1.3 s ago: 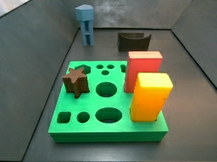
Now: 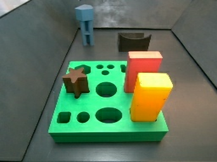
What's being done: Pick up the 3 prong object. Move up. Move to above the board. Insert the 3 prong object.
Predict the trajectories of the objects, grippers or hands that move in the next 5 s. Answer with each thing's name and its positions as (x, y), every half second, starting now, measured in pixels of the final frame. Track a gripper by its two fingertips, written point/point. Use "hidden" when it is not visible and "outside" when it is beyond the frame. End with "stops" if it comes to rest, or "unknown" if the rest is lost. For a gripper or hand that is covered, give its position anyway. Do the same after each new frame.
blue three-prong object: (86, 23) (86, 23) (86, 23) (86, 23) (85, 23) (84, 22) (83, 18) (83, 10) (82, 2) (82, 0) (83, 0)
gripper: (103, 2)/(82, 1) (101, 6)/(80, 5) (98, 9)/(78, 7) (97, 16)/(79, 12) (91, 18)/(84, 17) (90, 18)/(83, 17) (90, 17)/(82, 16) (88, 4)/(80, 3) outside outside outside

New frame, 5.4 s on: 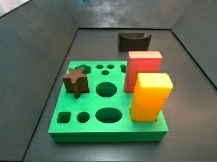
blue three-prong object: (84, 0) (93, 0) (101, 0) (110, 0) (111, 8) (109, 16) (107, 23) (106, 30) (104, 37) (104, 40) (104, 40)
gripper: outside outside outside outside outside outside (117, 3)/(103, 5) (114, 17)/(102, 20) (113, 24)/(100, 27) (112, 28)/(100, 31) (113, 28)/(100, 31)

